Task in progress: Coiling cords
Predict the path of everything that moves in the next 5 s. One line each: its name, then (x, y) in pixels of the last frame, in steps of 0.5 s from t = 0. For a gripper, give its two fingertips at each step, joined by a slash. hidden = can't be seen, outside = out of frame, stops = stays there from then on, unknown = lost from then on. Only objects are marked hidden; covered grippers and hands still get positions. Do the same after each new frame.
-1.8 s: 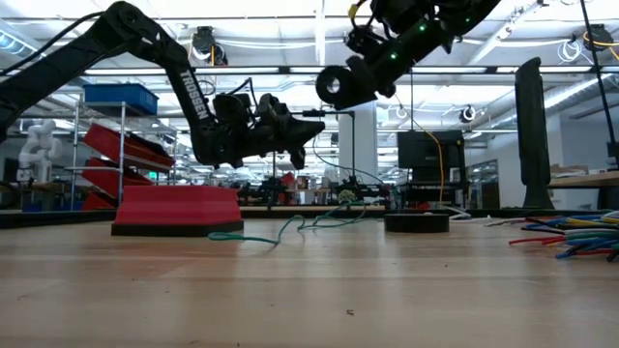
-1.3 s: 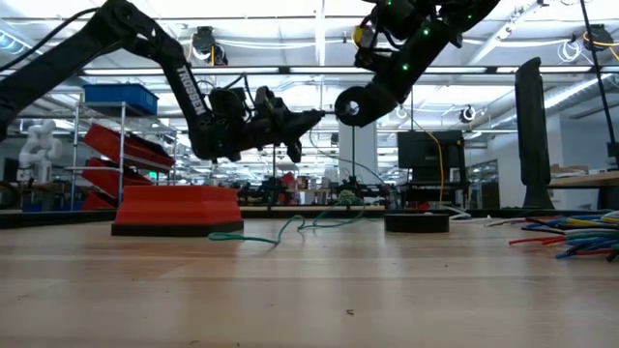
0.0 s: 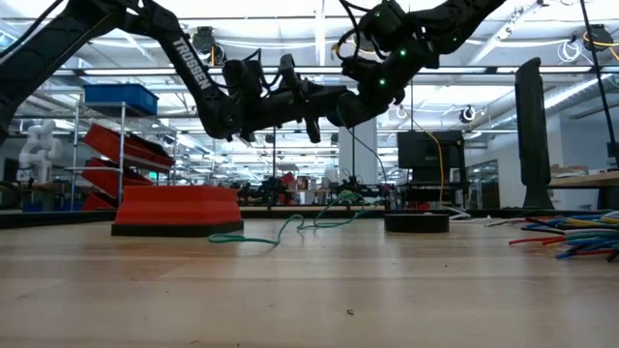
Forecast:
black spool: (344, 108) (339, 98) (338, 88) (337, 75) (336, 62) (335, 51) (334, 41) (333, 37) stops
green cord: (324, 207) (323, 206) (321, 203) (318, 200) (314, 196) (310, 194) (308, 191) (309, 191) (315, 193) (320, 195) (320, 195)
robot's left gripper: (349, 90)/(349, 90) (354, 92)/(354, 90) (352, 81)/(351, 79) (348, 72)/(348, 70) (356, 68)/(356, 66) (353, 58)/(353, 57) (355, 74)/(355, 69) (343, 79)/(342, 75) (340, 87)/(336, 82) (345, 102)/(344, 98) (356, 110)/(354, 106)
robot's right gripper: (347, 126)/(347, 126) (341, 114)/(341, 114) (337, 108)/(337, 108) (333, 93)/(333, 93) (330, 82)/(330, 82) (326, 70)/(326, 70) (326, 60)/(326, 60) (322, 56)/(322, 56) stops

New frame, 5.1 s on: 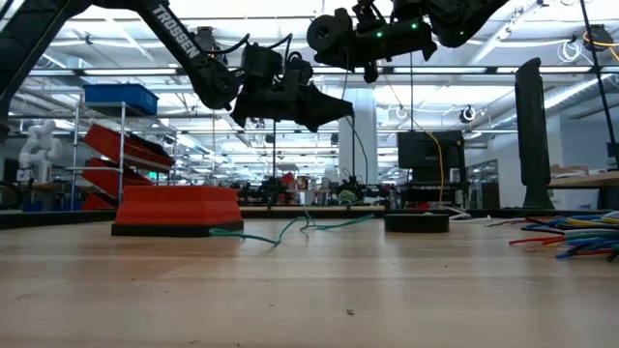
black spool: (329, 37) (328, 36) (329, 58) (333, 64) (338, 71) (341, 75) (338, 70) (336, 58) (349, 63) (360, 86) (371, 101)
green cord: (320, 195) (317, 195) (314, 198) (314, 199) (314, 199) (313, 199) (311, 198) (308, 196) (305, 196) stops
robot's left gripper: (354, 111)/(353, 107) (346, 113)/(346, 112) (332, 118)/(332, 118) (327, 117)/(327, 117) (322, 125)/(322, 125) (323, 125)/(323, 125) (318, 132)/(318, 132) (308, 141)/(308, 141) (297, 145)/(297, 145) (288, 127)/(288, 127) (290, 116)/(290, 116)
robot's right gripper: (318, 57)/(318, 57) (317, 56)/(317, 56) (320, 79)/(320, 79) (339, 102)/(339, 102) (348, 109)/(348, 109) (341, 96)/(341, 96) (339, 93)/(339, 93) (332, 79)/(332, 79) (351, 89)/(351, 89) (364, 108)/(364, 108) (383, 119)/(383, 119)

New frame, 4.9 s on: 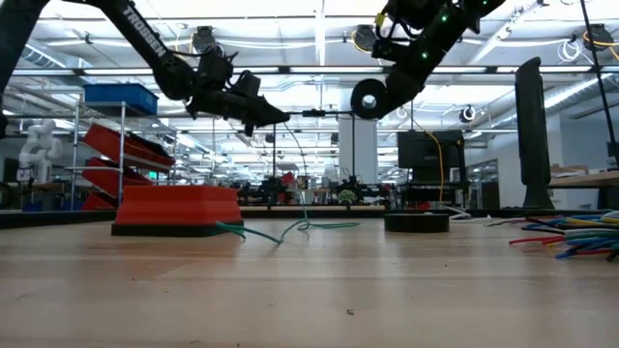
black spool: (370, 100) (376, 104) (381, 109) (378, 108) (362, 99) (352, 93) (345, 90) (339, 88) (336, 86) (335, 83) (333, 81)
green cord: (303, 196) (302, 188) (301, 179) (301, 172) (302, 168) (303, 170) (304, 183) (304, 196) (304, 199) (304, 202) (305, 204)
robot's left gripper: (289, 117)/(289, 117) (294, 100)/(294, 100) (301, 72)/(301, 72) (314, 43)/(314, 43) (328, 22)/(328, 22) (340, 27)/(340, 27) (350, 64)/(350, 64) (331, 87)/(331, 87) (327, 99)/(328, 99) (307, 131)/(309, 132) (270, 141)/(273, 147)
robot's right gripper: (379, 117)/(379, 117) (394, 125)/(394, 125) (393, 123)/(393, 123) (390, 116)/(390, 116) (367, 114)/(367, 114) (355, 108)/(355, 108) (344, 111)/(344, 111) (338, 105)/(338, 105) (335, 103)/(335, 103) (333, 101)/(333, 101) (331, 98)/(331, 98)

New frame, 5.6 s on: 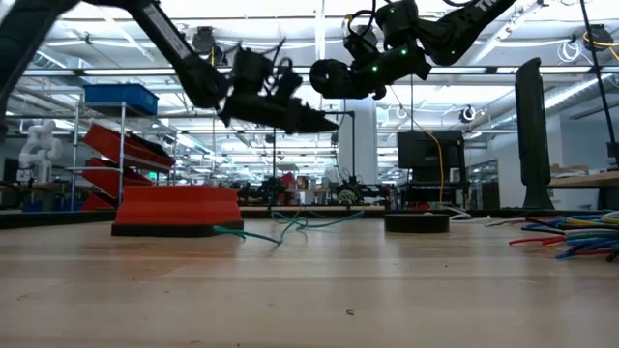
black spool: (331, 77) (331, 77) (331, 78) (331, 78) (330, 77) (328, 74) (328, 77) (332, 102) (336, 110) (340, 113) (344, 115)
robot's left gripper: (335, 126)/(338, 126) (340, 136)/(344, 134) (338, 149)/(341, 147) (331, 137)/(333, 137) (333, 147)/(338, 148) (331, 152)/(336, 154) (329, 156)/(330, 156) (316, 148)/(316, 148) (312, 129)/(312, 129) (312, 117)/(312, 117) (328, 101)/(328, 101)
robot's right gripper: (327, 96)/(327, 96) (327, 95)/(327, 95) (327, 96)/(327, 96) (327, 97)/(327, 97) (327, 95)/(327, 95) (324, 91)/(324, 91) (323, 92)/(323, 92) (331, 121)/(331, 121) (347, 137)/(347, 137) (354, 143)/(354, 143) (348, 133)/(348, 133)

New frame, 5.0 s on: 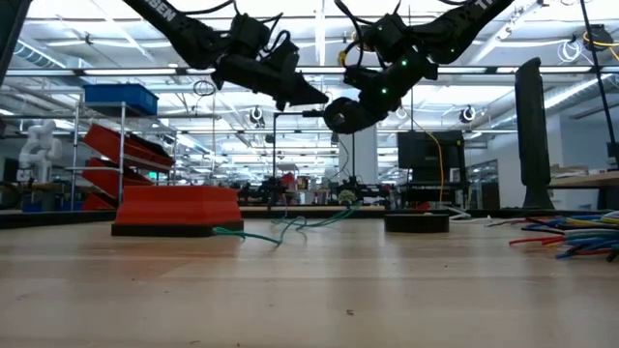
black spool: (344, 115) (340, 106) (336, 97) (332, 89) (332, 83) (330, 73) (329, 62) (331, 71) (334, 79) (337, 88) (348, 116)
green cord: (308, 210) (308, 208) (308, 206) (305, 202) (301, 197) (298, 195) (295, 193) (291, 193) (288, 193) (284, 193) (277, 201)
robot's left gripper: (328, 101)/(328, 101) (339, 93)/(339, 93) (339, 94)/(340, 93) (340, 95)/(341, 95) (341, 97)/(341, 97) (343, 99)/(344, 99) (332, 103)/(333, 103) (314, 113)/(315, 113) (309, 118)/(310, 119) (301, 123)/(302, 124) (305, 131)/(306, 132)
robot's right gripper: (348, 133)/(348, 133) (345, 125)/(345, 125) (338, 115)/(338, 115) (331, 106)/(331, 106) (323, 102)/(323, 102) (320, 87)/(320, 87) (317, 79)/(317, 79) (317, 70)/(317, 70) (321, 84)/(321, 84) (331, 110)/(331, 110) (350, 138)/(350, 138)

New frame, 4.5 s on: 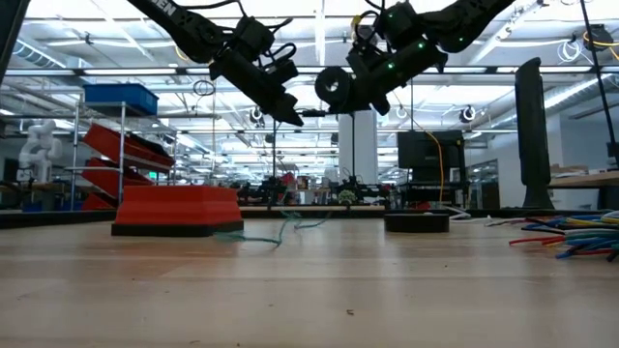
black spool: (337, 88) (348, 116) (347, 161) (330, 158) (327, 156) (327, 155) (337, 166) (348, 178) (348, 160) (344, 149) (339, 140)
green cord: (284, 193) (277, 201) (293, 216) stops
robot's left gripper: (301, 123)/(302, 124) (305, 131)/(306, 132) (306, 171)/(307, 172) (318, 169)/(318, 169) (311, 152)/(312, 152) (301, 149)/(302, 149) (309, 152)/(310, 151) (318, 176)/(318, 177) (323, 188)/(325, 186) (332, 196)/(335, 193) (336, 194)/(339, 194)
robot's right gripper: (331, 110)/(331, 110) (350, 138)/(350, 138) (354, 182)/(354, 182) (332, 180)/(332, 180) (330, 178)/(330, 178) (326, 175)/(326, 175) (339, 190)/(339, 190) (349, 200)/(349, 200) (344, 181)/(344, 181) (340, 172)/(340, 172) (332, 164)/(332, 164)

